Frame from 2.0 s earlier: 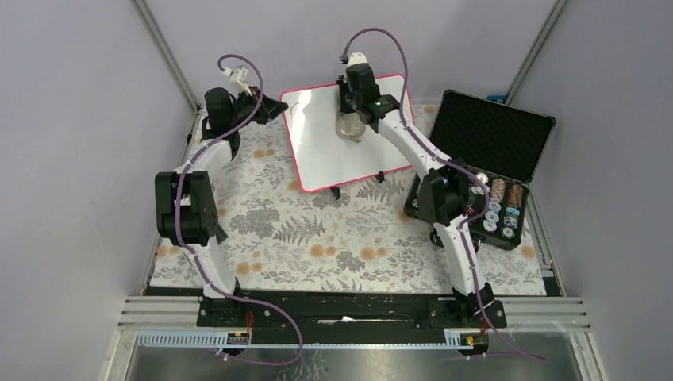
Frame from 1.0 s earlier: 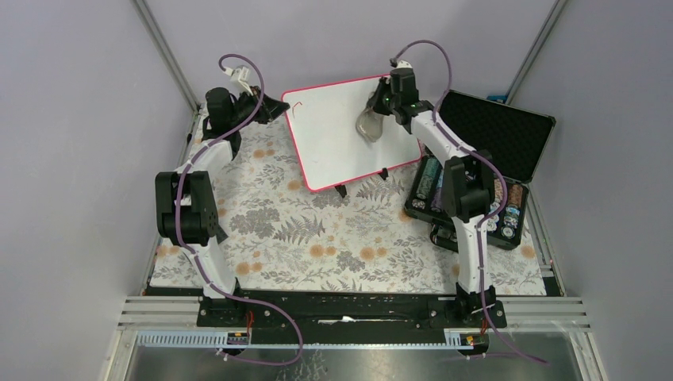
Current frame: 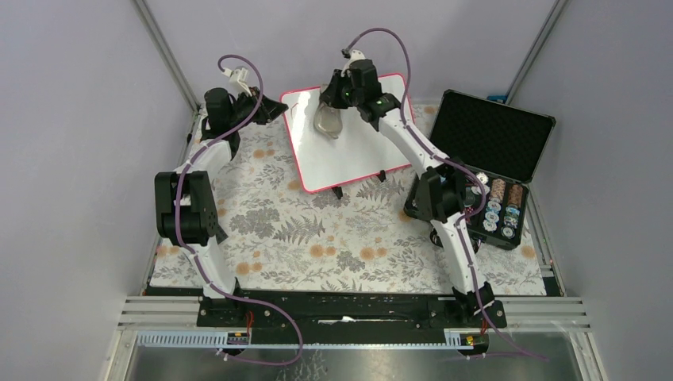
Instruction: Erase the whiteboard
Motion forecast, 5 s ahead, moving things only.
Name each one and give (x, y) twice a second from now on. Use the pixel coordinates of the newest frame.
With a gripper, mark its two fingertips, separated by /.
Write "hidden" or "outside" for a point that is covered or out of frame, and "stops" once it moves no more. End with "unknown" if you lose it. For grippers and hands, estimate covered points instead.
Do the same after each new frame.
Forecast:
grey wiping cloth: (328, 120) (367, 122) (313, 125) (302, 155) (307, 153) (315, 114) (311, 129) (313, 155) (324, 157) (320, 111) (318, 130)
robot's right gripper: (322, 98)/(324, 98) (365, 103)/(367, 104) (305, 101)/(308, 101) (287, 134)/(289, 134) (296, 132)/(298, 132) (307, 86)/(309, 86) (298, 106)/(300, 106) (298, 133)/(300, 132) (313, 140)/(315, 140) (310, 90)/(312, 90) (307, 106)/(309, 106)

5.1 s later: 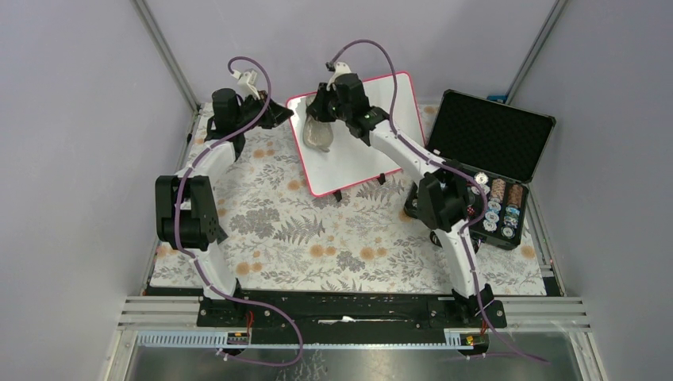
grey wiping cloth: (318, 133) (323, 163) (320, 139) (316, 149) (328, 165) (342, 146) (351, 124) (360, 175) (380, 156) (374, 163) (366, 185)
robot's left gripper: (292, 111)/(293, 111) (293, 110)/(294, 110) (294, 109)/(295, 109) (291, 112)/(292, 112) (289, 113)/(290, 113) (289, 111)/(290, 111) (288, 113)/(290, 113) (288, 113)/(289, 113) (280, 116)/(281, 116) stops
robot's right gripper: (307, 114)/(309, 113) (318, 154)/(320, 153) (307, 102)/(309, 102) (300, 116)/(302, 116) (319, 157)/(322, 157) (348, 103)/(350, 103) (342, 99)/(344, 100) (353, 155)/(355, 155) (379, 136)/(382, 137) (376, 130)/(378, 130) (359, 176)/(361, 176)

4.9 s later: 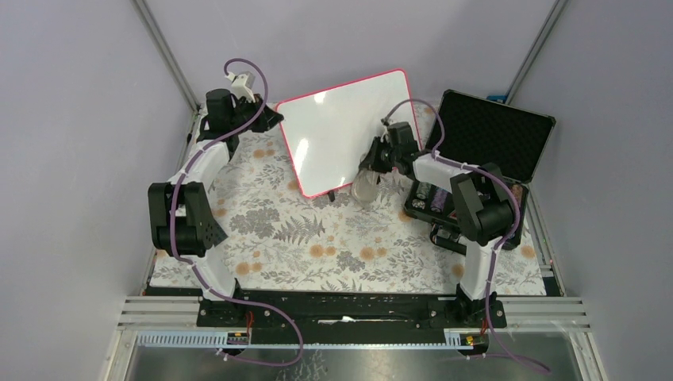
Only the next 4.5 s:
grey wiping cloth: (365, 184) (371, 181) (369, 151) (369, 185) (372, 194) (371, 134) (364, 179) (373, 220) (368, 227) (369, 227)
robot's left gripper: (278, 116)/(280, 116) (278, 117)/(279, 117) (277, 118)/(279, 118) (275, 119)/(277, 119) (271, 120)/(273, 120) (267, 120)/(268, 120) (269, 119)/(270, 119) (263, 111)/(266, 111) (271, 94)/(290, 100) (274, 78)/(303, 101)
robot's right gripper: (360, 167)/(362, 167) (371, 159)/(373, 159) (367, 129)/(369, 130) (363, 173)/(365, 174) (367, 170)/(370, 170) (367, 112)/(369, 112) (355, 159)/(357, 160) (364, 203)/(366, 203) (363, 196)/(388, 190) (418, 132)/(455, 128)

